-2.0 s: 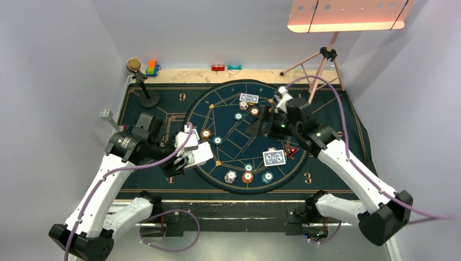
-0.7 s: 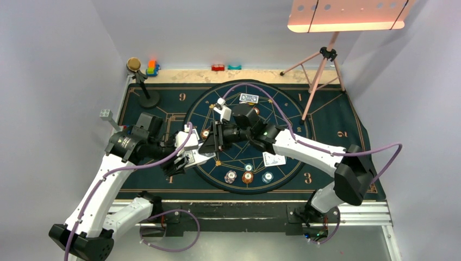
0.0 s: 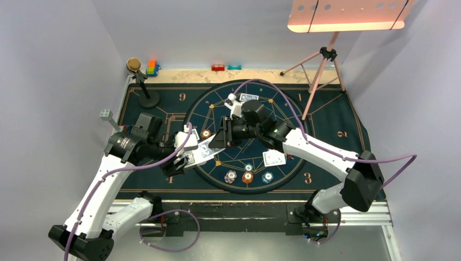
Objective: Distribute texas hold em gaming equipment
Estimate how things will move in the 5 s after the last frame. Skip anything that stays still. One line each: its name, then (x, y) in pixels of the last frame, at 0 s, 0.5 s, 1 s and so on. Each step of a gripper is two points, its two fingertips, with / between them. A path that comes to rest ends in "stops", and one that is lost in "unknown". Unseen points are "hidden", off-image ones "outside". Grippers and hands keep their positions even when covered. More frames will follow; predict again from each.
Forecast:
blue-backed playing card: (211, 148) (218, 138) (215, 121) (206, 126) (196, 131) (188, 136) stops
blue-backed playing card: (201, 154) (201, 154) (201, 153) (201, 153) (201, 152) (201, 152) (202, 151) (203, 150) (204, 147) (208, 143) (220, 123)
right gripper: (208, 146)/(210, 148) (217, 136)/(218, 137) (215, 119)/(215, 120) (209, 113)/(211, 116) (203, 108)/(206, 113) (197, 106)/(202, 112) (198, 125)/(202, 129) (198, 145)/(202, 147) (203, 144)/(205, 146) (209, 139)/(211, 141) (221, 120)/(223, 121)

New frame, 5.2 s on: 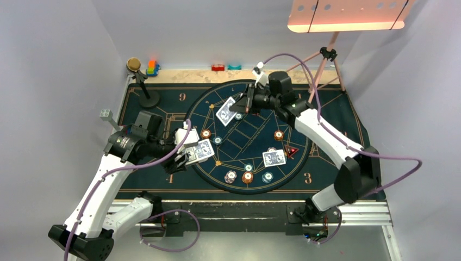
blue-backed playing card: (228, 112) (241, 95) (245, 95) stops
blue-backed playing card: (202, 150) (201, 150) (201, 150) (201, 150) (201, 150) (202, 150) (205, 147) (210, 143) (228, 138) (255, 144) (271, 157)
right gripper: (228, 108)/(230, 110) (244, 91)/(245, 93) (249, 85)/(255, 90) (230, 102)/(238, 109) (204, 138)/(209, 140) (198, 152)/(202, 153) (205, 147)/(207, 148) (214, 140)/(215, 141) (234, 134)/(234, 135) (259, 141)/(259, 142) (275, 154)/(277, 157)

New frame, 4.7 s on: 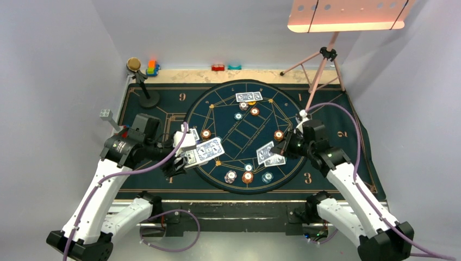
blue-backed playing card: (267, 153) (274, 161) stops
blue-backed court card: (210, 149) (210, 150) (211, 150) (211, 151) (211, 151) (213, 149) (217, 147) (219, 144) (224, 136) (238, 116) hidden
right gripper: (270, 150)/(271, 151) (279, 158)/(284, 161) (245, 141)/(250, 145) (212, 147)/(216, 148) (206, 149)/(209, 151) (210, 148)/(211, 149) (215, 145)/(216, 146) (219, 140)/(220, 142) (225, 131)/(225, 133) (237, 113)/(238, 114) (233, 127)/(235, 128)

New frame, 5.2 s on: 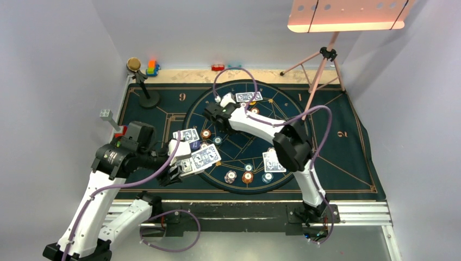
blue-backed ace card: (207, 156) (207, 156) (207, 155) (207, 154) (208, 153) (210, 152) (215, 151) (219, 147) (228, 126) (251, 123) (257, 130)
right gripper: (232, 133)/(233, 134) (230, 138)/(235, 137) (228, 132)/(237, 129) (223, 127)/(229, 131) (203, 147)/(207, 149) (208, 148)/(210, 149) (215, 145)/(217, 146) (220, 140)/(220, 142) (229, 120)/(229, 121) (250, 120)/(252, 121) (251, 129)/(253, 129)

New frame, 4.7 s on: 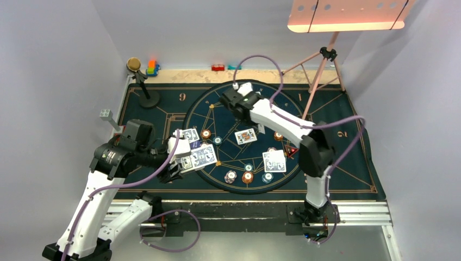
blue-backed ace card: (259, 127) (256, 133) stops
blue-backed black-suit number card: (204, 155) (204, 155) (204, 155) (204, 155) (204, 155) (205, 155) (206, 154) (208, 153) (216, 143) (229, 131) hidden
right gripper: (255, 125)/(256, 126) (248, 132)/(250, 132) (243, 136)/(248, 133) (231, 133)/(242, 130) (225, 120)/(232, 122) (210, 136)/(215, 138) (202, 151)/(206, 152) (207, 153)/(209, 154) (216, 144)/(218, 145) (229, 132)/(230, 133) (248, 128)/(249, 129)

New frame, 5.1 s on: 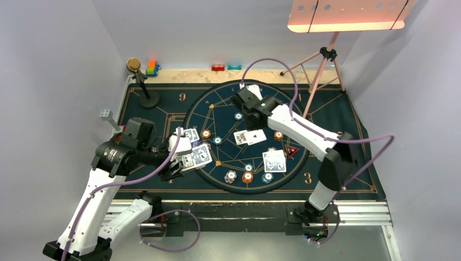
blue-backed playing card: (200, 155) (200, 155) (200, 155) (200, 155) (201, 154) (201, 153) (202, 152) (206, 150) (214, 143) (233, 134) (233, 148)
right gripper: (251, 128)/(253, 129) (241, 145)/(243, 145) (231, 150)/(237, 146) (221, 149)/(231, 145) (212, 143)/(220, 144) (201, 147)/(206, 149) (200, 153)/(203, 154) (208, 149)/(210, 150) (219, 142)/(221, 143) (234, 133)/(235, 134) (233, 147)/(234, 149)

